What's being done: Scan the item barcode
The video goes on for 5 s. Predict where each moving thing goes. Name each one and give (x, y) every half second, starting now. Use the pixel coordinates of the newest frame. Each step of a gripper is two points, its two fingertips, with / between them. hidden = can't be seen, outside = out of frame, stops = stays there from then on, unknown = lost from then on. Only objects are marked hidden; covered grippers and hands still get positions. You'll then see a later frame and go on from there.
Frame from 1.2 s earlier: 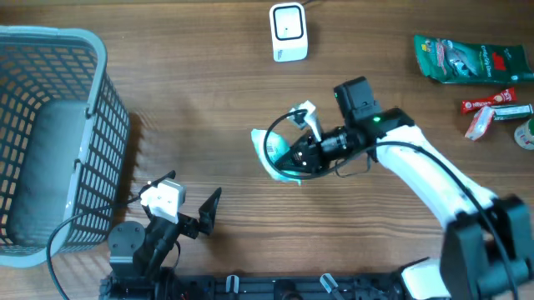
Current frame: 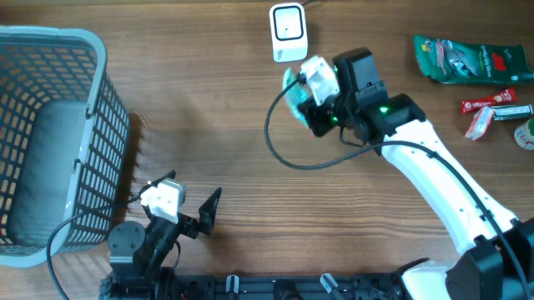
teal wipes packet: (299, 97) (305, 47) (311, 18) (368, 58) (437, 114) (465, 136) (470, 135) (475, 135) stops
pink tissue pack: (480, 123) (480, 123) (480, 123) (480, 123) hidden hidden hidden (508, 150) stops
robot's right gripper: (302, 107)/(305, 105) (312, 44)/(315, 42) (307, 30)/(309, 28) (355, 52)/(358, 51) (435, 115)/(438, 116) (437, 113)/(473, 133) (457, 81)/(514, 100) (478, 121)/outside (435, 146)/(492, 140) (411, 142)/(452, 146) (403, 148)/(444, 155)

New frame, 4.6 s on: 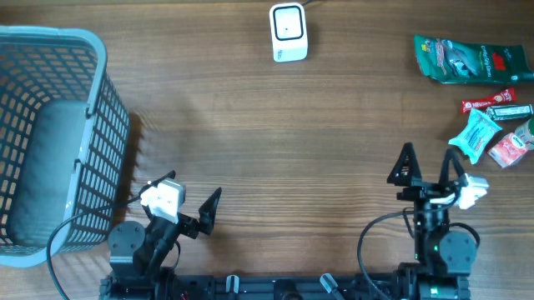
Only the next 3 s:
robot's left gripper: (179, 173)/(218, 189) (179, 173)/(218, 189) (179, 174)/(218, 190) (169, 156)/(212, 170) (157, 154)/(202, 163) (152, 157)/(197, 162) (152, 157)/(197, 162)

